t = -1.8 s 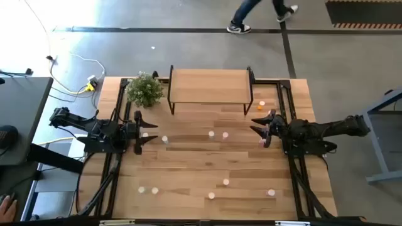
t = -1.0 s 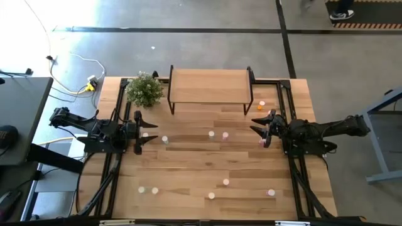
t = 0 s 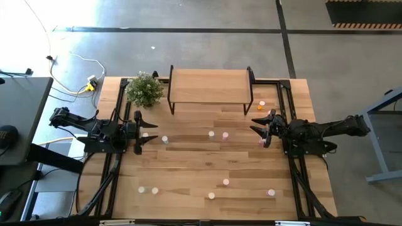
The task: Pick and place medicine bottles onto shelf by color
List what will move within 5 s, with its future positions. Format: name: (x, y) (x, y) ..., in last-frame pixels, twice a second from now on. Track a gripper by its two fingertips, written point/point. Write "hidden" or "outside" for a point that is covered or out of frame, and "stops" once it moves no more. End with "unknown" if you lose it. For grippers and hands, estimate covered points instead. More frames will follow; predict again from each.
robot's left gripper: (158, 128)/(158, 136) (158, 128)/(158, 136) (158, 128)/(158, 136) (157, 122)/(159, 132) (157, 122)/(158, 132) (161, 127)/(161, 137) (163, 132)/(164, 142) (163, 133)/(165, 143) (165, 133)/(167, 142) (166, 136)/(168, 143) (167, 138)/(167, 142)

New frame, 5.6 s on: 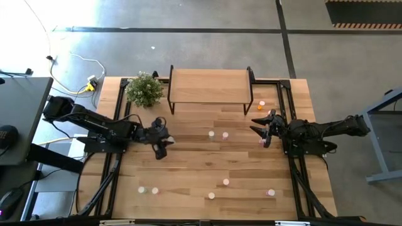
green medicine bottle: (170, 140) (178, 116) (174, 75) hidden hidden hidden hidden hidden hidden hidden (182, 73)
robot's left gripper: (173, 138)/(174, 142) (183, 118)/(184, 122) (177, 65)/(179, 69) (179, 60)/(182, 63) (180, 68)/(183, 71) (181, 71)/(183, 74) (180, 71)/(183, 74) (180, 70)/(184, 74) (179, 63)/(184, 68) (180, 71)/(183, 77) (175, 104)/(176, 111)

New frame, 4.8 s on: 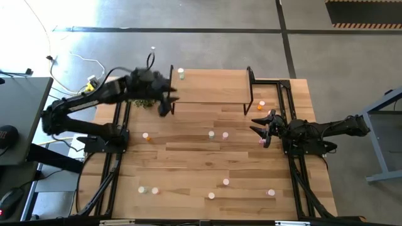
pink medicine bottle: (225, 136) (225, 136) (225, 136) (225, 136) (225, 136) (225, 136) (225, 136) (225, 136) (224, 137) (227, 118) (230, 99)
robot's left gripper: (177, 92)/(179, 99) (175, 117)/(175, 125) (173, 128)/(174, 136) stops
robot's right gripper: (250, 126)/(251, 121) (250, 126)/(251, 121) (253, 123)/(253, 117) (248, 125)/(249, 117) (236, 134)/(238, 127) (228, 138)/(231, 131) (223, 139)/(226, 132) (221, 139)/(223, 134) (221, 138)/(223, 135) (221, 129)/(222, 126) (226, 101)/(229, 98)

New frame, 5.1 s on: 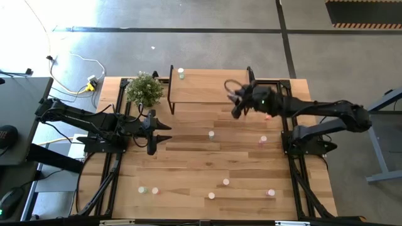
pink medicine bottle: (231, 95) (239, 79) (240, 77) stops
robot's left gripper: (172, 129)/(172, 137) (172, 129)/(172, 137) (172, 129)/(172, 137) (172, 129)/(172, 137) (172, 129)/(172, 137) (172, 129)/(172, 137) (172, 129)/(172, 137) (172, 129)/(172, 137) (172, 129)/(172, 137) (169, 133)/(170, 141) (161, 156)/(159, 164)
robot's right gripper: (228, 94)/(230, 91) (237, 76)/(240, 74) (237, 78)/(240, 76) (236, 78)/(239, 76) (237, 78)/(240, 76) (237, 77)/(240, 75) (237, 76)/(240, 74) (236, 77)/(242, 74) (237, 71)/(243, 68) (237, 73)/(242, 69) (230, 100)/(234, 94)

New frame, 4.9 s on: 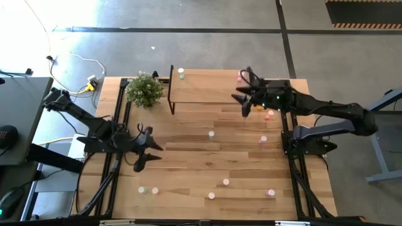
coral red medicine bottle: (156, 191) (156, 191) (156, 191) (156, 191) (156, 191) (156, 191) (156, 190) (156, 190) (170, 174) (190, 141) (191, 99)
robot's left gripper: (163, 151)/(162, 159) (158, 168)/(155, 177) (156, 183)/(152, 192) (157, 185)/(154, 194) (158, 186)/(155, 194) (159, 187)/(156, 195) (159, 187)/(157, 194) (160, 187)/(158, 193) (174, 173)/(173, 178) (191, 138)/(190, 144) (192, 95)/(193, 100)
robot's right gripper: (231, 96)/(235, 90) (230, 107)/(233, 101) (229, 112)/(232, 106) (229, 114)/(232, 109) (230, 114)/(233, 109) (230, 114)/(233, 109) (230, 114)/(233, 109) (230, 114)/(233, 109) (230, 115)/(233, 109) (231, 107)/(234, 102) (234, 94)/(238, 89)

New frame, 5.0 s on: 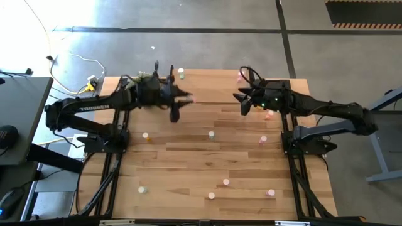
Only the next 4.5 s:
coral red medicine bottle: (191, 99) (193, 75) (197, 67) (198, 72) (197, 74) stops
robot's left gripper: (192, 95)/(193, 100) (193, 70)/(195, 74) (199, 64)/(201, 68) (200, 72)/(201, 75) (198, 72)/(200, 75) (198, 73)/(200, 76) (198, 73)/(200, 78) (198, 71)/(201, 76) (200, 65)/(203, 70) (198, 80)/(199, 86)
robot's right gripper: (234, 94)/(238, 89) (239, 83)/(244, 79) (243, 82)/(248, 79) (243, 82)/(248, 79) (243, 82)/(248, 79) (243, 82)/(248, 79) (243, 82)/(248, 79) (243, 82)/(248, 79) (243, 82)/(248, 79) (239, 99)/(243, 95)

